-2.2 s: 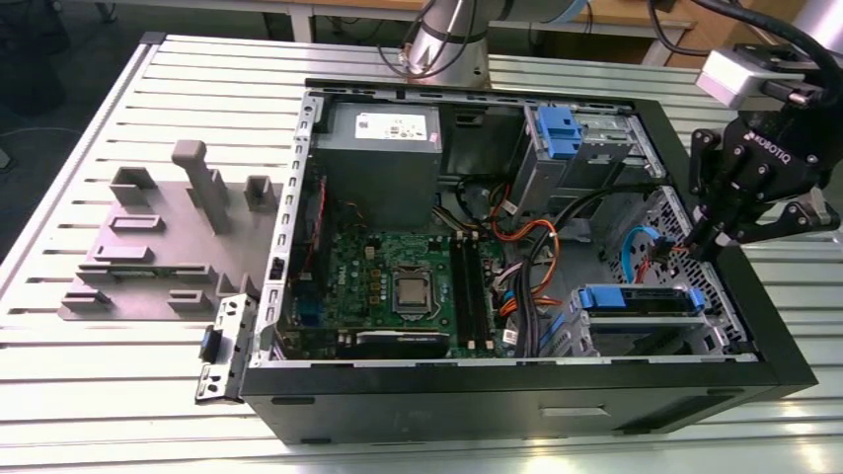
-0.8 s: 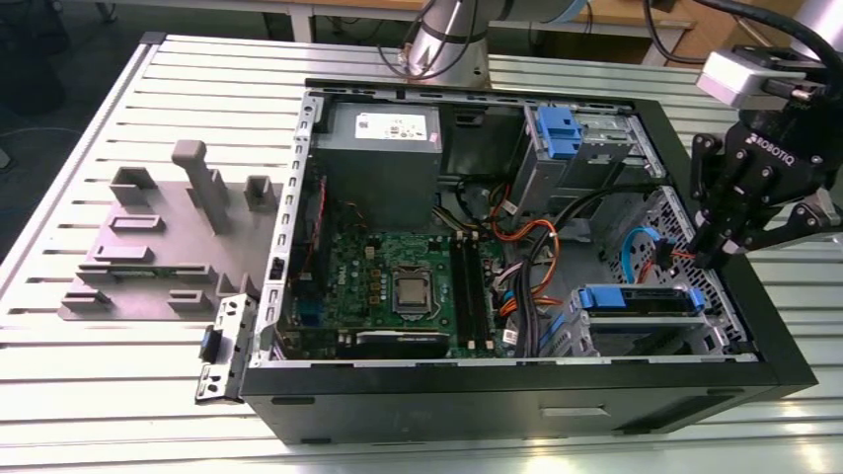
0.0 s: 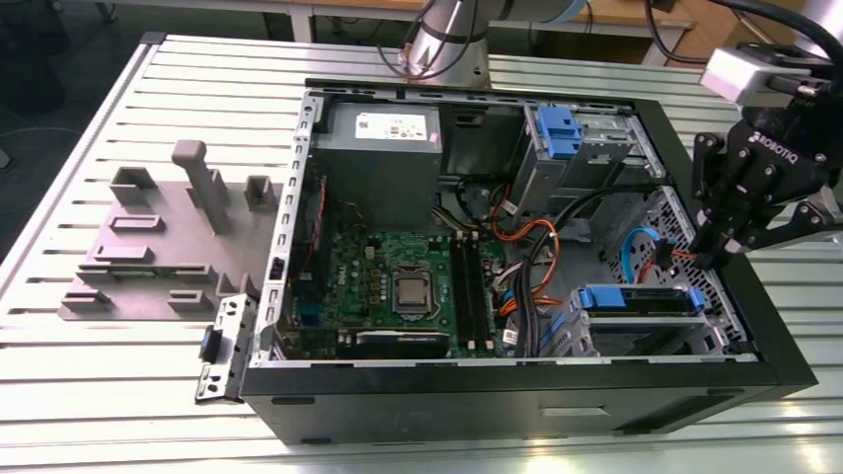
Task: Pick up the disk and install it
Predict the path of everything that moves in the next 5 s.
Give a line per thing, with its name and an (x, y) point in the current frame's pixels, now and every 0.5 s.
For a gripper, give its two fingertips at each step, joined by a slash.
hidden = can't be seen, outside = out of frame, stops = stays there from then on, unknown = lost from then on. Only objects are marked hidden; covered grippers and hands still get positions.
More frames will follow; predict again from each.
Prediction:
black Robotiq gripper: (694, 255)/(699, 266) (695, 255)/(700, 265) (695, 254)/(701, 264) (685, 255)/(690, 266) (677, 256)/(682, 267) (672, 258)/(677, 268) (672, 261)/(677, 271) stops

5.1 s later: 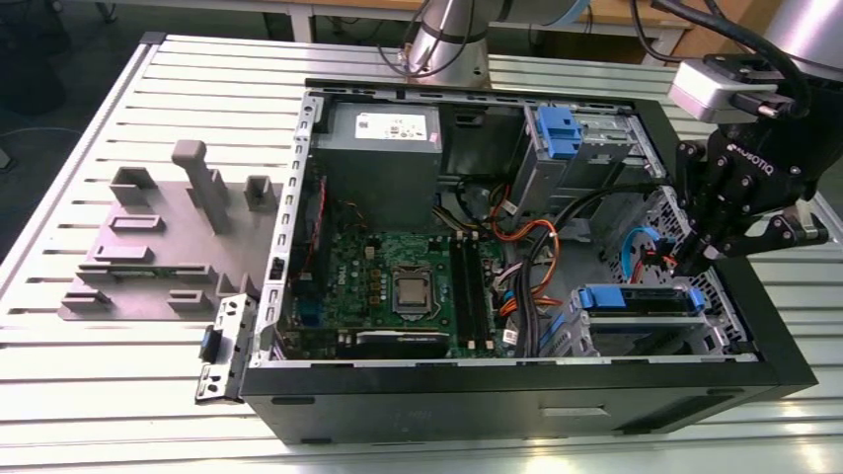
black Robotiq gripper: (673, 265)/(678, 275) (674, 265)/(679, 276) (674, 267)/(680, 277) (674, 270)/(680, 279) (673, 275)/(678, 284) (671, 276)/(677, 285) (668, 278)/(674, 287) (665, 279)/(671, 288) (662, 282)/(668, 292) stops

